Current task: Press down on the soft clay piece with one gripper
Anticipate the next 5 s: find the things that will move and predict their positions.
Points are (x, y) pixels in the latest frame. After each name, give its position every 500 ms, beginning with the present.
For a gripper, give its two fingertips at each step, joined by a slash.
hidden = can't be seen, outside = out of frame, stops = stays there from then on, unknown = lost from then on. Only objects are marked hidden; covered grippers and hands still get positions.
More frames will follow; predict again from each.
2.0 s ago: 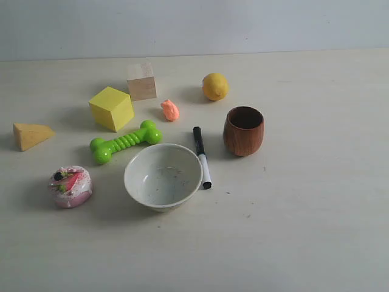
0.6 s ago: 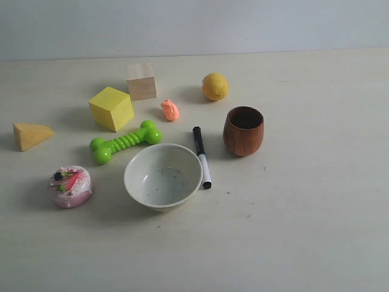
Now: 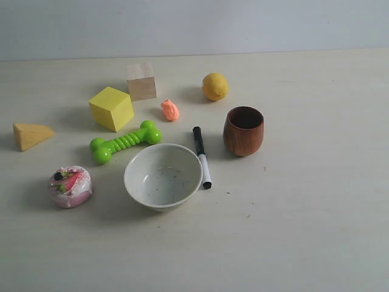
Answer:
robot's right gripper: outside outside outside outside outside (199, 43)/(199, 43) (186, 56)/(186, 56) (179, 42)/(179, 42) (171, 37)/(171, 37) (171, 71)/(172, 71) (174, 78)/(174, 78)

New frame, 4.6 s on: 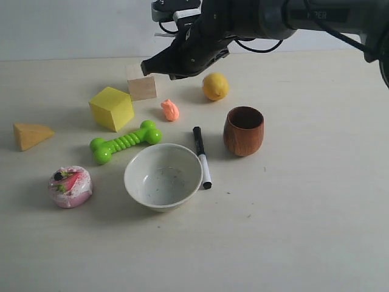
robot's right gripper: (172, 75)/(172, 75) (173, 78)/(173, 78) (173, 95)/(173, 95) (169, 101)/(169, 101) (170, 106)/(170, 106) (168, 111)/(169, 111) (169, 116)/(169, 116) (170, 117)/(170, 117) (170, 119)/(170, 119) (169, 116)/(169, 116) (169, 112)/(170, 112)

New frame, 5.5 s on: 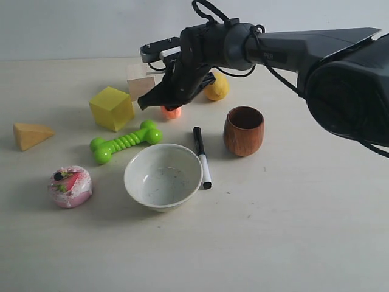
robot's right gripper: (169, 109)/(169, 109) (169, 106)/(169, 106) (167, 114)/(175, 112) (162, 115)/(175, 111) (167, 110)/(168, 110) (165, 103)/(165, 103) (167, 112)/(167, 112) (161, 113)/(171, 110) (155, 108)/(165, 106) (157, 94)/(164, 92) (170, 85)/(171, 85)

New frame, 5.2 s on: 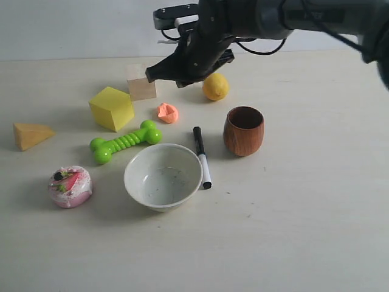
robot's right gripper: (179, 83)/(180, 83) (235, 30)/(235, 30) outside outside outside outside outside outside outside stops

